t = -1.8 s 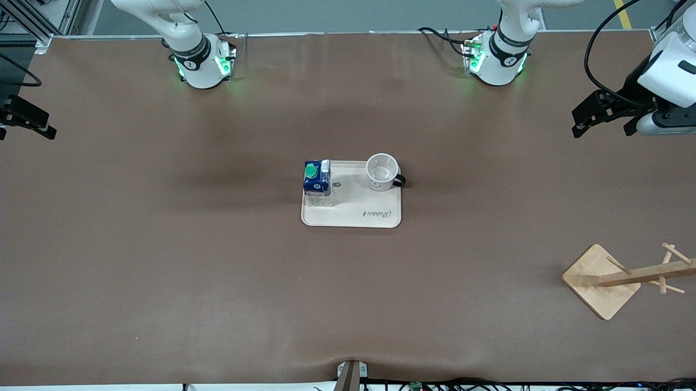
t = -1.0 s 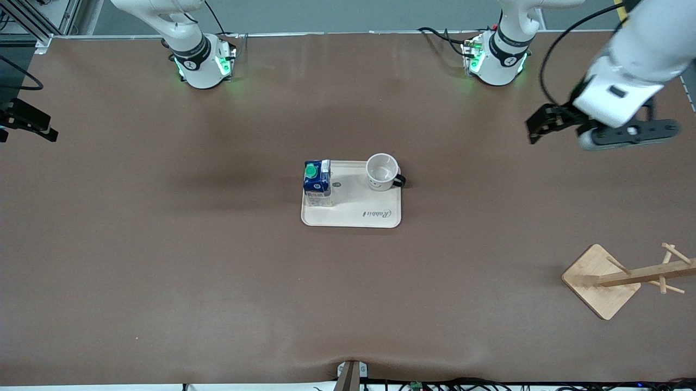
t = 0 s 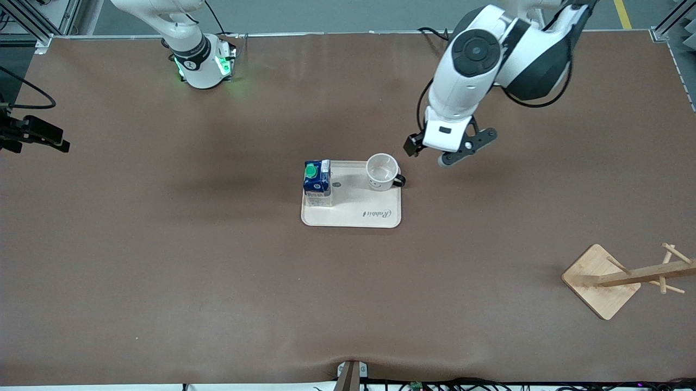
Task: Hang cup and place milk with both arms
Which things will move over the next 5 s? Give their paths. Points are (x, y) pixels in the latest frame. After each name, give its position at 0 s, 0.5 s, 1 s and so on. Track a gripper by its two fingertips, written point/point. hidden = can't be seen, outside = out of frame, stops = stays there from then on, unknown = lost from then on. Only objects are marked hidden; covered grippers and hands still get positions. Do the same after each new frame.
white smiley cup with black handle: (383, 172) (383, 172) (383, 172) (383, 172) (383, 172) (383, 172) (381, 174) (379, 180) (388, 195) (429, 212) (484, 227)
robot's left gripper: (415, 153)/(444, 136) (385, 152)/(410, 131) (380, 151)/(401, 129) (379, 155)/(398, 132) (378, 159)/(396, 137) (380, 165)/(393, 146) (383, 164)/(391, 154) (385, 167)/(386, 164) (389, 185)/(390, 183) (437, 196)/(439, 195) (499, 215)/(502, 213)
robot's right gripper: (22, 148)/(66, 148) (38, 157)/(81, 155) (49, 173)/(92, 171) (65, 194)/(105, 192) (116, 205)/(152, 203) (132, 204)/(165, 204) (154, 196)/(188, 198) (180, 187)/(213, 191) (232, 169)/(266, 177) (282, 165)/(314, 173) (301, 164)/(332, 169)

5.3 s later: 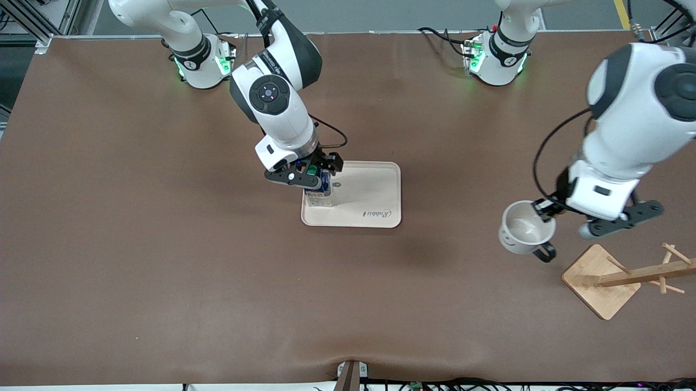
white smiley cup with black handle: (527, 228) (569, 212) (613, 196) (630, 203) (645, 211) (652, 218) (654, 229) (653, 245) (652, 262) (651, 261) (651, 254)
blue and white milk carton: (318, 182) (318, 184) (304, 180) (237, 192) (169, 204) (149, 200) (144, 194) (147, 192) stops
robot's left gripper: (543, 218)/(545, 217) (593, 205)/(596, 205) (638, 192)/(642, 193) (655, 194)/(658, 195) (673, 210)/(676, 211) (675, 216)/(678, 216) (682, 226)/(686, 227) (691, 228)/(694, 229) (684, 229)/outside (667, 226)/outside (637, 210)/(681, 217)
robot's right gripper: (301, 167)/(333, 172) (305, 180)/(334, 185) (292, 169)/(312, 173) (216, 183)/(236, 188) (145, 200)/(164, 203) (113, 196)/(129, 198) (126, 186)/(141, 188) (122, 184)/(145, 186) (120, 170)/(147, 172) (73, 178)/(106, 179) (4, 174)/(45, 177)

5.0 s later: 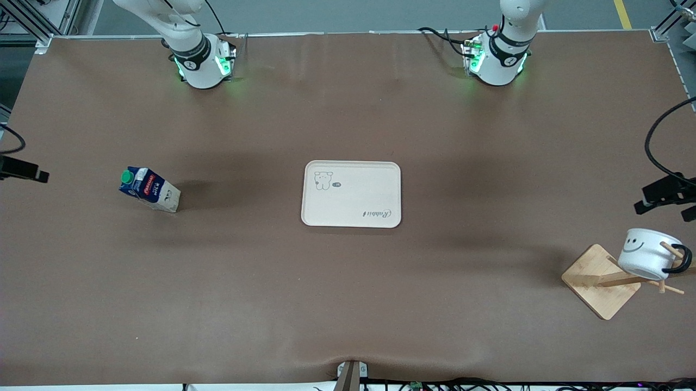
robot's left gripper: (638, 210)/(682, 217) (610, 192)/(654, 192) (589, 183)/(630, 178) (556, 178)/(601, 173) (556, 178)/(600, 173) (546, 172)/(591, 169) (538, 162)/(586, 158) (549, 149)/(598, 145) (538, 136)/(585, 132) (567, 135)/(612, 132) (573, 135)/(619, 131)
robot's right gripper: (5, 175)/(45, 177) outside/(33, 122) (2, 124)/(49, 127) outside/(45, 126) stops

